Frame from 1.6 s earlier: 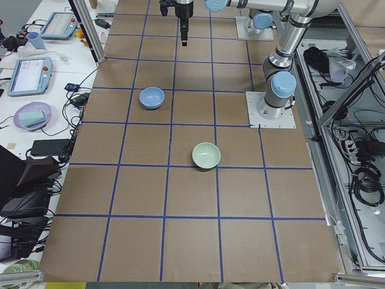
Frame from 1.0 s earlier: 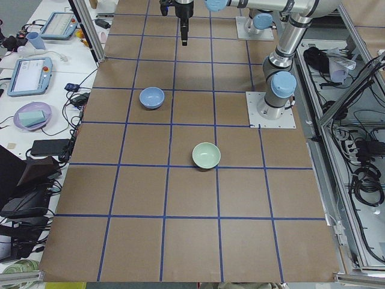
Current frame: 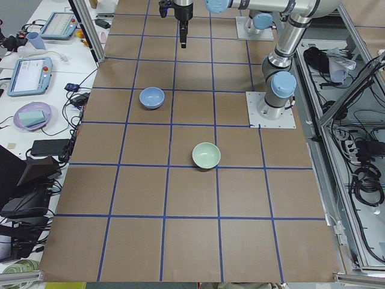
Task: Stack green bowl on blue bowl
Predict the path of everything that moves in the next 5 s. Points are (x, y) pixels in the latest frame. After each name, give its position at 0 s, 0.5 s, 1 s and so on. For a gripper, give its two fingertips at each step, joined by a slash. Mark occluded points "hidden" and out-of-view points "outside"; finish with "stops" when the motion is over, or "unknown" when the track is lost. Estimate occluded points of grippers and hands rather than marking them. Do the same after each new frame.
robot's left gripper: (184, 49)/(184, 37) (182, 68)/(181, 55) (186, 97)/(183, 82) (197, 133)/(194, 116) (204, 159)/(202, 141) (206, 172)/(205, 154) (208, 175)/(207, 157) (209, 176)/(208, 159) (209, 177)/(209, 160) (209, 176)/(209, 162) (209, 171)/(209, 167)

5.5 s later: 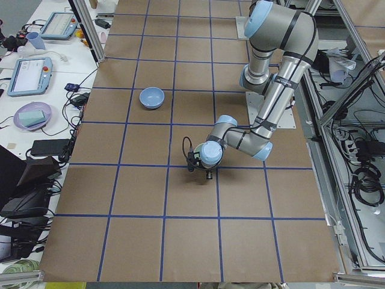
green bowl: (207, 155) (205, 152) (204, 149) (195, 138) (180, 118) (167, 101) (155, 90) (149, 85) (150, 88) (151, 92) (151, 92)
robot's left gripper: (209, 170)/(209, 167) (208, 169)/(208, 166) (207, 165)/(207, 163) (200, 157)/(200, 155) (184, 137)/(184, 135) (166, 108)/(165, 106) (154, 94)/(153, 92) (150, 97)/(150, 96) (152, 100)/(152, 99) stops

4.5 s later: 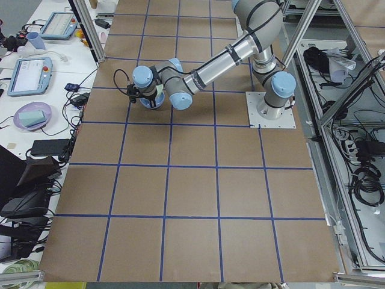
robot's left gripper: (153, 101)/(153, 100) (154, 102)/(154, 101) (153, 103)/(152, 102) (152, 104)/(152, 102) (152, 105)/(151, 101) (152, 107)/(149, 93) (151, 91)/(148, 76) (157, 65)/(156, 52) (173, 47)/(172, 35) (180, 46)/(179, 33) (181, 45)/(179, 33)

